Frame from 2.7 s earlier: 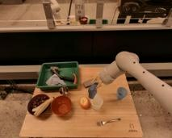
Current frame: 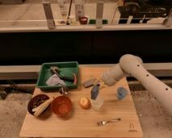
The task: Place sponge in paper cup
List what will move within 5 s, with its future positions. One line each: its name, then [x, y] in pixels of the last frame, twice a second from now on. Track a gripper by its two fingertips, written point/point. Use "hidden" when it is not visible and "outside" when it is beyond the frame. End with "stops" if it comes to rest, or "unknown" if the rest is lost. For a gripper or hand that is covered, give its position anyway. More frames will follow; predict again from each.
blue sponge: [95, 92] [95, 92] [95, 92] [95, 93] [96, 94] [96, 94] [97, 95] [98, 97] [98, 97] [93, 100] [81, 106]
white paper cup: [97, 102] [97, 102] [97, 102] [97, 102] [97, 102] [97, 102] [97, 102] [97, 102] [97, 102] [95, 103] [91, 109]
robot's right gripper: [96, 86]/[96, 85] [96, 86]/[95, 85] [97, 86]/[96, 85] [97, 87]/[96, 86] [96, 88]/[96, 87] [97, 88]/[96, 88] [98, 90]/[97, 89] [100, 93]/[95, 89] [105, 96]/[91, 85] [106, 97]/[90, 84] [105, 96]/[91, 83]

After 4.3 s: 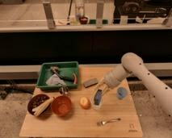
blue sponge: [98, 97] [85, 103] [77, 108] stops
white paper cup: [97, 102] [92, 104] [91, 115] [92, 117] stops

